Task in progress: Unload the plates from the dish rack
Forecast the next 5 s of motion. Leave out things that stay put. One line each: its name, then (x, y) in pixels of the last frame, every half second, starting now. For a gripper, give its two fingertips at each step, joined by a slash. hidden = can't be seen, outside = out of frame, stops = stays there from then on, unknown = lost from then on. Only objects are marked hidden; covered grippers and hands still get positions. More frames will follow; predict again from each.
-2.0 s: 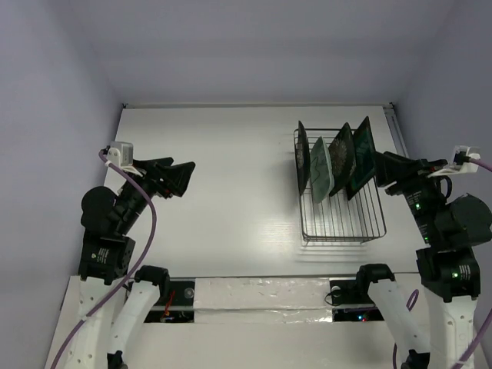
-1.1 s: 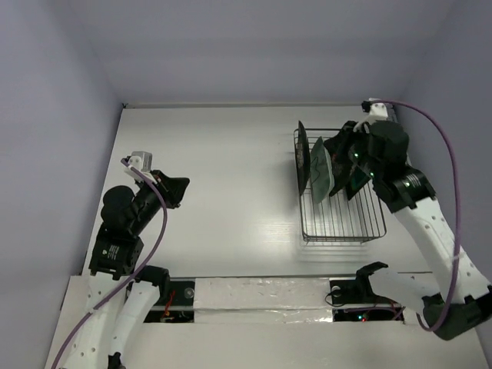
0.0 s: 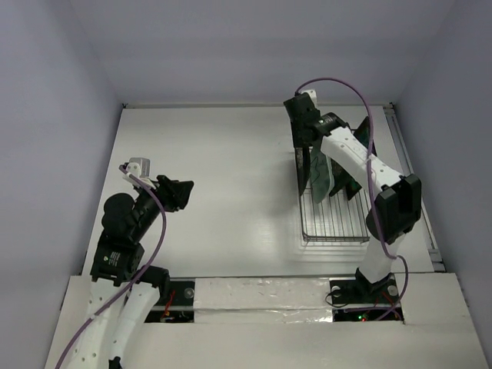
black floral square plate: (302, 158) (302, 158) (302, 151) (311, 136) (276, 131) (216, 154) (206, 167) (205, 172) (208, 175) stops
right gripper: (295, 147)/(307, 147) (298, 148)/(303, 148) (298, 143)/(302, 143) (308, 127)/(312, 127) (288, 129)/(291, 127) (235, 146)/(238, 148) (225, 156)/(229, 160) (220, 158)/(229, 164) (222, 159)/(236, 167) (259, 152)/(268, 155) (319, 150)/(334, 151)

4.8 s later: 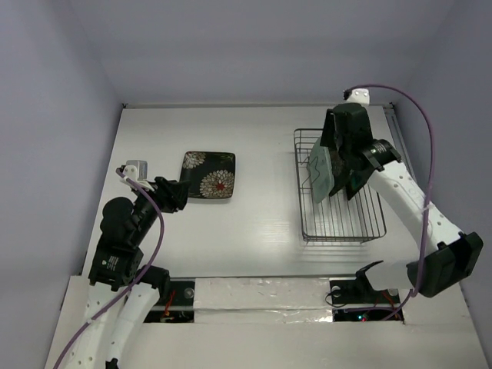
pale green rectangular plate: (321, 170) (321, 170) (325, 165) (324, 149) (288, 154) (254, 180) (251, 186) (254, 190) stops
right gripper: (321, 145)/(337, 147) (317, 159)/(329, 158) (321, 159)/(328, 159) (323, 149)/(327, 149) (292, 156)/(296, 158) (262, 180)/(266, 183) (259, 186)/(264, 189) (262, 189)/(269, 193) (272, 183)/(281, 186) (258, 158)/(267, 162) (236, 159)/(246, 162)

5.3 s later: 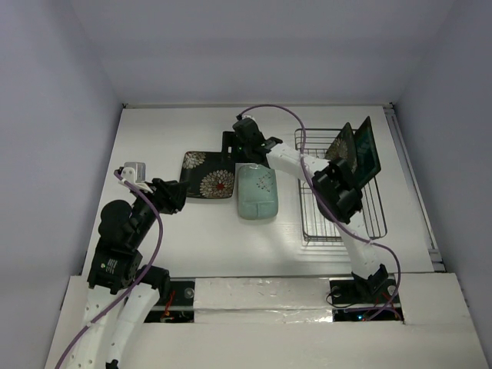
black floral square plate: (208, 175) (207, 175) (202, 175) (195, 175) stops
black floral square plate: (341, 159) (341, 159) (341, 159) (341, 159) (341, 159) (341, 159) (340, 158) (344, 150) (329, 128) (240, 140) (198, 164)
right gripper: (224, 159)/(234, 161) (219, 168)/(231, 171) (213, 174)/(225, 177) (215, 167)/(227, 171) (265, 148)/(275, 151) (336, 148)/(350, 149) (341, 150)/(349, 151) (346, 142)/(351, 143) (339, 128)/(343, 130) (261, 140)/(265, 143) (220, 158)/(224, 162)

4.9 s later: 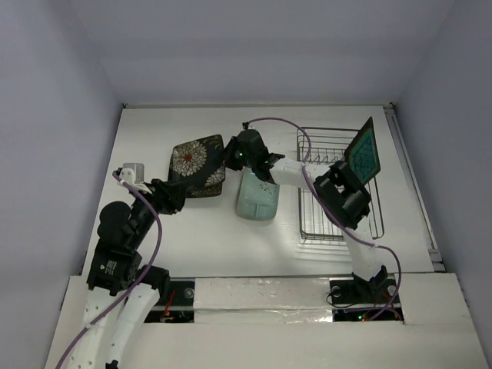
teal square plate with brown rim: (363, 158) (363, 158) (363, 158) (363, 158) (363, 158) (363, 158) (363, 158) (363, 158) (363, 158) (366, 159) (371, 131)
right gripper: (221, 158)/(224, 161) (215, 162)/(219, 166) (216, 163)/(220, 167) (207, 162)/(220, 169) (203, 164)/(219, 171) (203, 163)/(220, 169) (276, 142)/(290, 146) (352, 140)/(365, 144) (362, 147)/(373, 148) (366, 147)/(372, 148) (377, 128)/(381, 130)

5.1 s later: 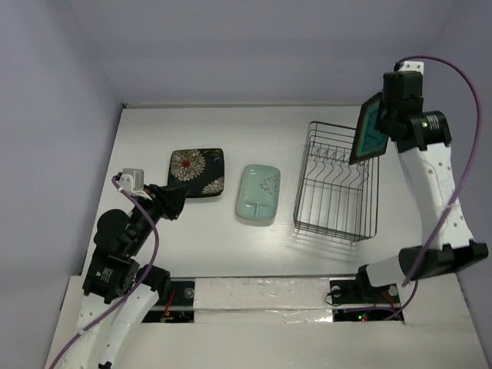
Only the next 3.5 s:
teal square plate with brown rim: (371, 127) (250, 126) (194, 161) (193, 162) (197, 165) stops
left gripper: (188, 186)/(184, 184) (188, 185)/(184, 184) (188, 184)/(184, 183) (187, 184)/(183, 183) (187, 184)/(183, 183) (186, 184)/(182, 183) (192, 184)/(172, 181) (196, 176)/(171, 174)
right gripper: (378, 125)/(383, 128) (270, 128)/(275, 133) (213, 162)/(219, 167) (211, 161)/(218, 165) (204, 161)/(222, 167) (203, 161)/(221, 163) (240, 160)/(249, 168) (354, 146)/(370, 150)

